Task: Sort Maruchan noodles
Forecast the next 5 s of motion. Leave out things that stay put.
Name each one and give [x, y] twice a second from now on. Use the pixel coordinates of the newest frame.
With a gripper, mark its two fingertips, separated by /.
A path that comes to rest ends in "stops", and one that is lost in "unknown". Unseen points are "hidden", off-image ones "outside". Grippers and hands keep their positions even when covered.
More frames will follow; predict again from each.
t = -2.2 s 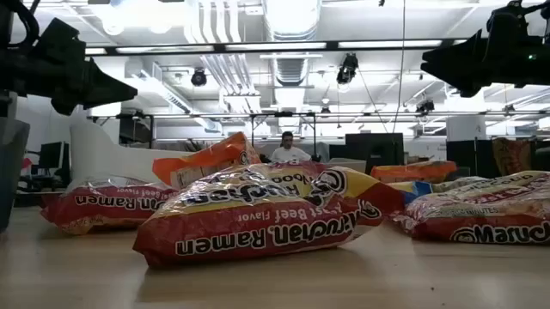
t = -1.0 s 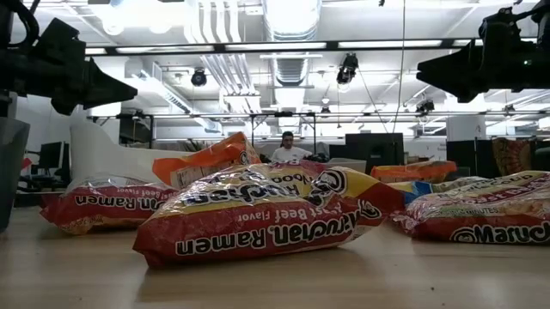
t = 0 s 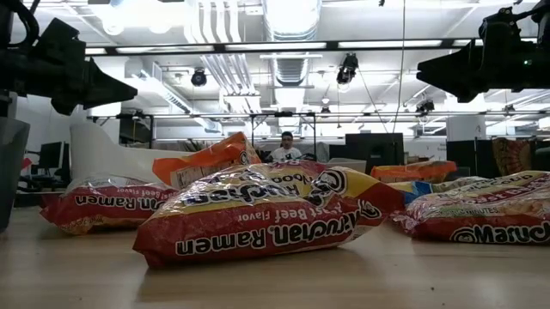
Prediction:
robot's left gripper: [133, 97]/[136, 95] [133, 97]/[136, 95] [133, 97]/[136, 95] [133, 97]/[136, 95] [133, 97]/[136, 95] [133, 75]/[135, 66] [137, 43]/[136, 31] [177, 4]/outside outside [265, 46]/[271, 46] [265, 107]/[258, 107]
robot's right gripper: [414, 83]/[413, 89] [414, 83]/[413, 89] [414, 83]/[413, 89] [414, 83]/[413, 89] [414, 83]/[413, 89] [411, 46]/[411, 57] [387, 48]/[390, 58] [382, 44]/[385, 51] stops

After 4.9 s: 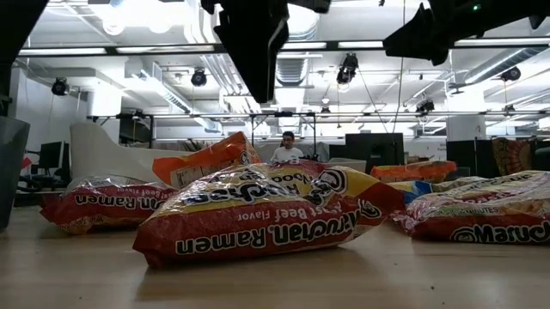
orange ramen packet: [209, 168] [208, 174] [210, 175] [231, 134] [218, 55] [125, 4] [0, 90] hidden hidden hidden hidden
robot's left gripper: [268, 102]/[260, 103] [245, 142]/[236, 147] [244, 171]/[239, 176] [261, 118]/[261, 118] outside outside outside outside [161, 29]/[153, 28] outside [208, 29]/[208, 29]
robot's right gripper: [382, 44]/[385, 51] [382, 43]/[385, 51] [382, 43]/[385, 51] [382, 44]/[385, 51] [382, 44]/[385, 51] [381, 46]/[384, 53] [381, 46]/[384, 53] [381, 46]/[384, 53] [381, 47]/[384, 54] [378, 42]/[382, 53] [352, 54]/[356, 73]

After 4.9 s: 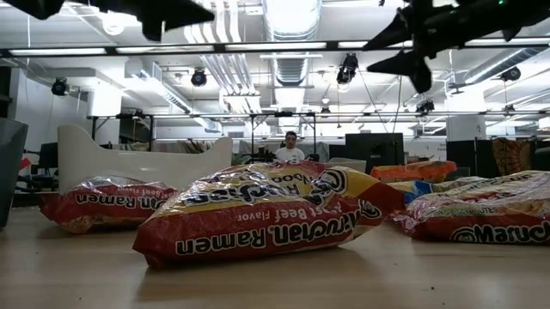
orange ramen packet: hidden hidden hidden hidden hidden hidden hidden [247, 123] [163, 58] [71, 40] [16, 88]
robot's left gripper: [212, 22]/[212, 22] [205, 40]/[205, 40] [201, 47]/[201, 47] [201, 47]/[201, 47] [200, 51]/[200, 51] [200, 51]/[200, 51] [184, 10]/[184, 10] outside outside stops
robot's right gripper: [359, 50]/[362, 68] [330, 55]/[336, 76] [320, 103]/[332, 118] [310, 155]/[323, 162] [304, 186]/[317, 187] [313, 206]/[324, 203] [314, 186]/[314, 186] [232, 85]/[232, 85] [164, 7]/[164, 7] outside outside

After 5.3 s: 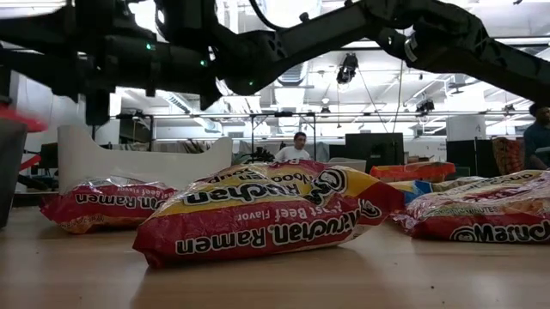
orange ramen packet: [0, 130] [0, 138] [0, 145] [0, 150] stops
blue and yellow ramen packet: hidden hidden hidden hidden hidden hidden hidden hidden hidden [304, 116] [327, 88]
robot's left gripper: outside outside outside outside outside outside [196, 20]/[196, 20] stops
robot's right gripper: outside outside/[94, 19] [262, 68]/[256, 87] [332, 137]/[334, 140] [362, 146]/[373, 145] [327, 139]/[333, 143] [323, 158]/[338, 168] [312, 208]/[338, 214] [307, 184]/[310, 186] [300, 100]/[300, 101] [322, 81]/[323, 81]

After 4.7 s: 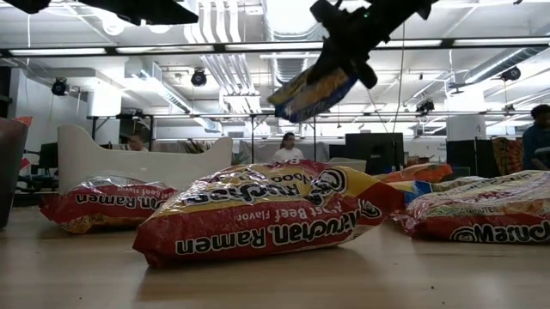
blue and yellow ramen packet: [314, 91] [333, 102] [343, 132] [344, 148] [346, 162] [349, 162] stops
red and yellow ramen packet: [497, 209] [497, 209] [497, 209] [497, 209] [497, 209] [497, 209] [497, 209] [497, 209] [497, 209] [497, 209] [467, 206]
robot's left gripper: [197, 22]/[197, 22] [197, 16]/[197, 16] [197, 11]/[197, 11] stops
robot's right gripper: [310, 79]/[310, 79] [323, 100]/[324, 100] [336, 126]/[337, 126] [340, 146]/[340, 146] [344, 152]/[349, 147] [346, 107]/[354, 108] [395, 121]/[398, 124] [447, 127]/[455, 135] [498, 99]/[520, 125] outside [477, 191]/[515, 197]

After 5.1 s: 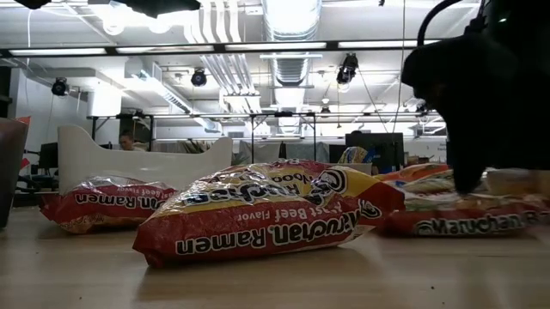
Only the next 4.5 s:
red and yellow ramen packet: [460, 205] [419, 199] [378, 193] [345, 188] [345, 188] [344, 188] [334, 170] [317, 121] [333, 95] [342, 142]
blue and yellow ramen packet: [402, 197] [404, 197] [406, 198] [407, 198] [406, 198] [404, 198] [384, 190] [342, 164] [351, 149] [389, 176]
robot's left gripper: [199, 8]/[199, 8] [199, 8]/[199, 8] [197, 4]/[197, 4] [189, 7]/[189, 7] [189, 8]/[189, 8] [190, 9]/[190, 9] [191, 10]/[191, 10] outside outside outside
robot's right gripper: [464, 189]/[497, 195] [445, 185]/[446, 185] [352, 75]/[352, 75] [304, 79]/[304, 80] [348, 138]/[367, 153] [312, 191]/[336, 209] [318, 191]/[323, 194] [301, 105]/[302, 106] [349, 96]/[350, 96] [335, 121]/[344, 125]

